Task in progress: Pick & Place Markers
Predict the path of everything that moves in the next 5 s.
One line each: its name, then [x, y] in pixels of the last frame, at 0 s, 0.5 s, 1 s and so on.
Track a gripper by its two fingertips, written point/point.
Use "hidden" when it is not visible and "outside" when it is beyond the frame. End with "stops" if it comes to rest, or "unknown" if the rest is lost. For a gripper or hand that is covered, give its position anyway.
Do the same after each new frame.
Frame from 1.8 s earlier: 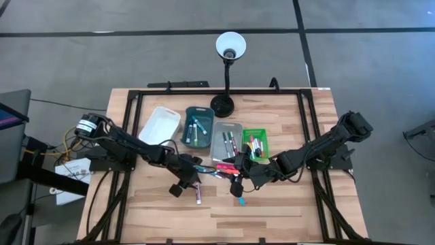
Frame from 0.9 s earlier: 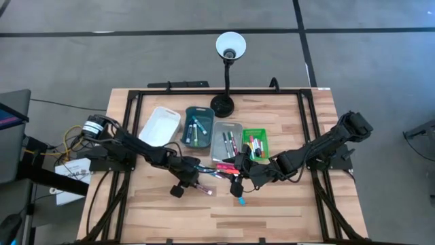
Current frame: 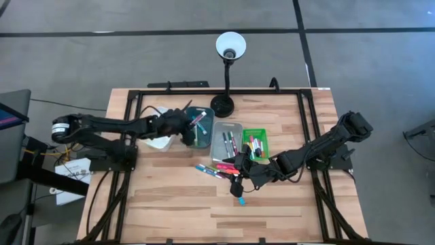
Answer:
blue highlighter: [237, 192] [237, 192] [237, 192] [237, 192] hidden [237, 183] [217, 175] [207, 167] [201, 159] [192, 145] [183, 131]
thin marker with blue cap: [208, 172] [208, 172] [208, 172] [208, 172] [208, 172] [205, 179] [202, 187] [202, 193] [201, 198] [201, 200] [201, 202]
thin marker with maroon cap: [213, 171] [213, 171] [213, 171] [213, 171] [213, 172] [210, 178] [208, 183] [207, 184] [208, 184] [209, 181] [210, 178]
robot's left gripper: [193, 123]/[194, 125] [196, 128]/[198, 130] [196, 127]/[200, 131] [203, 125]/[205, 130] [201, 128]/[203, 133] [202, 143]/[203, 148] [198, 178]/[196, 184] [205, 165]/[203, 173] [207, 155]/[206, 164] [207, 157]/[207, 160] [201, 144]/[201, 147]
robot's right gripper: [219, 172]/[223, 162] [219, 172]/[223, 162] [222, 178]/[225, 167] [233, 191]/[237, 183] [232, 191]/[238, 184] [234, 183]/[235, 181] [209, 171]/[210, 168] [199, 158]/[200, 155] [195, 155]/[196, 152] [195, 154]/[196, 150] [212, 165]/[215, 152]

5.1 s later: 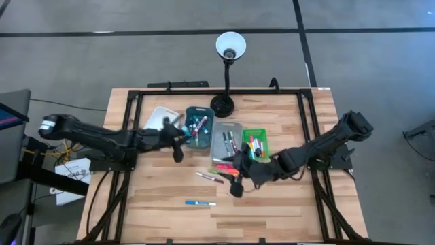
blue highlighter: [181, 128] [174, 129] [166, 130] hidden hidden hidden hidden hidden [158, 133] stops
orange highlighter: [238, 172] [238, 172] [238, 172] [238, 172] [237, 172] [237, 172] [237, 173] [234, 172] [226, 170] [206, 169] [209, 170]
thin marker with blue cap: [200, 203] [201, 200] [201, 197] [202, 194] [203, 190] [204, 187] [205, 182] [206, 179] stops
robot's left gripper: [193, 134]/[194, 137] [163, 124]/[165, 126] [161, 128]/[164, 131] [169, 118]/[172, 122] [180, 130]/[181, 135] [186, 140]/[186, 145] [186, 140]/[187, 145] [187, 139]/[187, 144] [190, 157]/[189, 162] [199, 172]/[197, 178] [201, 169]/[199, 176]
robot's right gripper: [217, 171]/[220, 158] [221, 182]/[224, 171] [220, 180]/[222, 170] [223, 178]/[225, 169] [246, 173]/[248, 167] [243, 173]/[245, 168] [242, 174]/[244, 168] [242, 175]/[243, 172] [228, 175]/[228, 172] [205, 172]/[206, 168] [203, 172]/[204, 168]

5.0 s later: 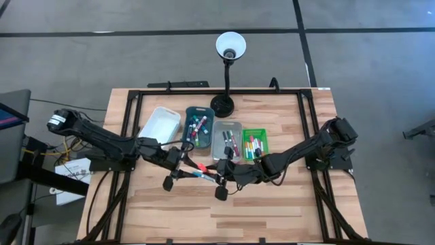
orange highlighter: [209, 170] [207, 171] [202, 165] [194, 153] [187, 142] [162, 123] [158, 134] [157, 133] stops
robot's left gripper: [201, 169]/[199, 176] [202, 168]/[199, 174] [203, 161]/[201, 168] [205, 160]/[205, 163] [199, 141]/[199, 144] [168, 117]/[171, 119] [161, 127]/[163, 129] [162, 127]/[165, 130] [181, 128]/[183, 132] [192, 169]/[191, 174] [198, 174]/[197, 181]
robot's right gripper: [203, 172]/[204, 168] [204, 177]/[204, 173] [200, 168]/[201, 164] [201, 168]/[202, 163] [206, 169]/[210, 159] [207, 170]/[210, 159] [207, 170]/[210, 160] [207, 170]/[210, 160] [207, 176]/[209, 166] stops

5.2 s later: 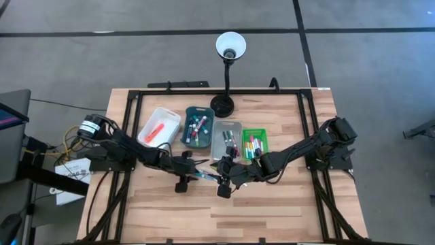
thin marker with blue cap: [205, 177] [208, 176] [210, 175] [214, 171] [221, 165] [227, 160] [228, 152] [227, 144] [227, 142] [225, 145] [224, 145]
robot's left gripper: [199, 173]/[198, 179] [199, 175]/[198, 176] [200, 175]/[200, 176] [201, 172]/[200, 173] [201, 168]/[201, 170] [202, 159]/[202, 163] [202, 159]/[202, 163] [202, 159]/[203, 163] [203, 161]/[203, 165] [203, 169]/[202, 174] [203, 164]/[203, 170]
robot's right gripper: [209, 174]/[210, 166] [209, 179]/[210, 170] [217, 178]/[219, 167] [216, 175]/[217, 167] [217, 172]/[217, 171] [219, 167]/[219, 166] [225, 148]/[226, 147] [234, 143]/[236, 142] [232, 149]/[234, 147] [229, 150]/[234, 145] [227, 152]/[232, 148]

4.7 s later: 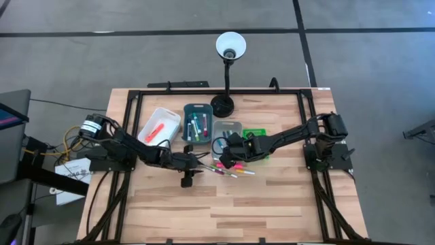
thin marker with maroon cap: [211, 169] [212, 170] [212, 173] [212, 177] [212, 177] [213, 174] [219, 162] [225, 149] [229, 142] stops
thin marker with orange cap: [243, 171] hidden hidden hidden hidden hidden hidden hidden [248, 163] [248, 163] hidden
robot's left gripper: [203, 165]/[203, 172] [202, 167]/[202, 170] [203, 173]/[202, 174] [202, 175]/[202, 176] [202, 173]/[202, 175] [202, 172]/[202, 174] [203, 166]/[203, 173] [203, 166]/[203, 173] [203, 166]/[203, 173] [206, 170]/[205, 176] [210, 165]/[211, 171]
robot's right gripper: [229, 150]/[234, 146] [226, 153]/[231, 148] [218, 163]/[222, 157] [213, 184]/[214, 176] [212, 178]/[213, 172] [212, 174]/[213, 172] [220, 159]/[221, 157] [235, 145]/[237, 143] [233, 145]/[236, 144] [231, 146]/[237, 142] [230, 147]/[236, 143]

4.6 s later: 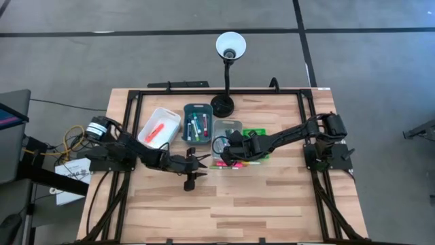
thin marker with green cap: [224, 168] [222, 171] [220, 174] [218, 176] [214, 176] [215, 174] hidden hidden hidden hidden [230, 140]
robot's right gripper: [231, 147]/[237, 142] [230, 147]/[236, 143] [230, 150]/[236, 145] [228, 164]/[231, 157] [219, 181]/[220, 173] [218, 176]/[218, 171] [218, 174]/[218, 173] [223, 170]/[223, 169] [234, 144]/[235, 143] stops

